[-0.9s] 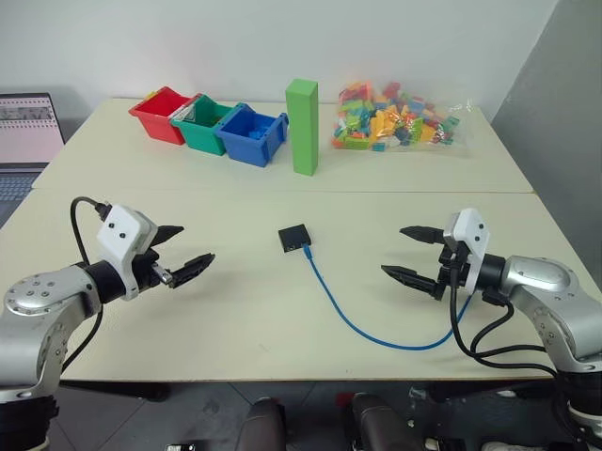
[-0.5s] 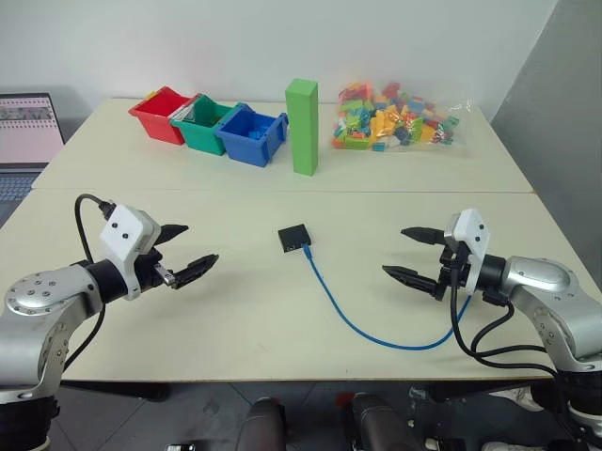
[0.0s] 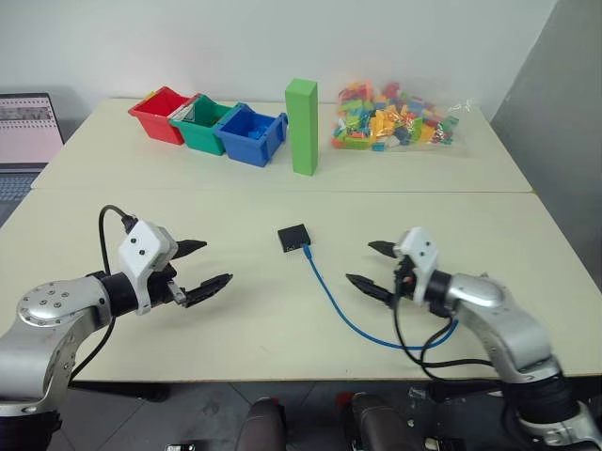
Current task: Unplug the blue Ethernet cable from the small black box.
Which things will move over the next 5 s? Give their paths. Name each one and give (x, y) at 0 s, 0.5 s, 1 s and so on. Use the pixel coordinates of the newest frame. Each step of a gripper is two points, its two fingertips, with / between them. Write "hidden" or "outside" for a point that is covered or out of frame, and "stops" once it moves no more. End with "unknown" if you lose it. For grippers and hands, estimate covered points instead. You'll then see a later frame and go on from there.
small black box: (294, 238) (294, 238) (290, 240) (275, 261) (260, 279) (255, 267) (255, 266) (262, 271) (264, 274) stops
blue Ethernet cable: (389, 344) (389, 344) (387, 342) (394, 328) (398, 315) (396, 306) (394, 307) (398, 313) (400, 314) (403, 312) (406, 310)
left gripper: (208, 243)/(233, 274) (229, 260)/(247, 297) (221, 256)/(241, 290) (237, 257)/(250, 279) (258, 260)/(266, 273) (258, 263)/(264, 272) (258, 266)/(263, 273) (264, 270)/(268, 279) (266, 272)/(269, 282) stops
right gripper: (368, 244)/(345, 274) (322, 256)/(300, 267) (313, 251)/(303, 257) (299, 254)/(297, 260) (285, 259)/(286, 268) (283, 248)/(284, 257) (285, 239)/(288, 276) (293, 250)/(288, 279) (292, 256)/(287, 275) (290, 260)/(286, 273) (287, 263)/(284, 271)

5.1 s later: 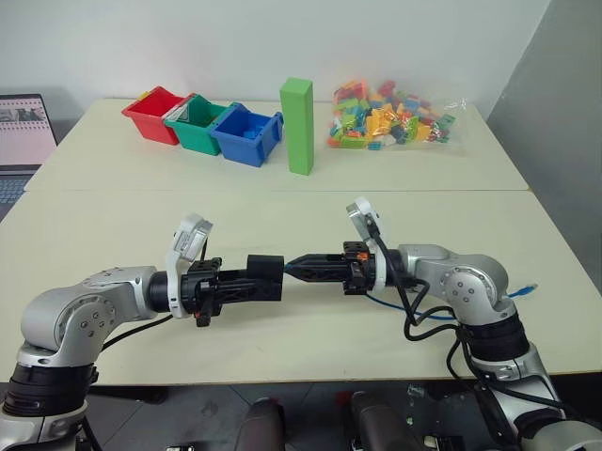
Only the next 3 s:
small black box: (265, 278) (259, 272) (252, 265) (249, 246) (236, 193) (233, 207) (229, 214)
blue Ethernet cable: (406, 310) (417, 305) (428, 299) (437, 295) (442, 293) stops
left gripper: (267, 274)/(271, 286) (262, 269)/(267, 279) (256, 261)/(262, 272) (252, 242)/(260, 252) (235, 191)/(247, 195) (219, 214)/(238, 223) (202, 231)/(228, 245)
right gripper: (287, 264)/(284, 271) (308, 244)/(304, 250) (334, 219)/(330, 223) (344, 205)/(334, 214) (311, 212)/(295, 242) (328, 221)/(312, 249) (347, 224)/(331, 251)

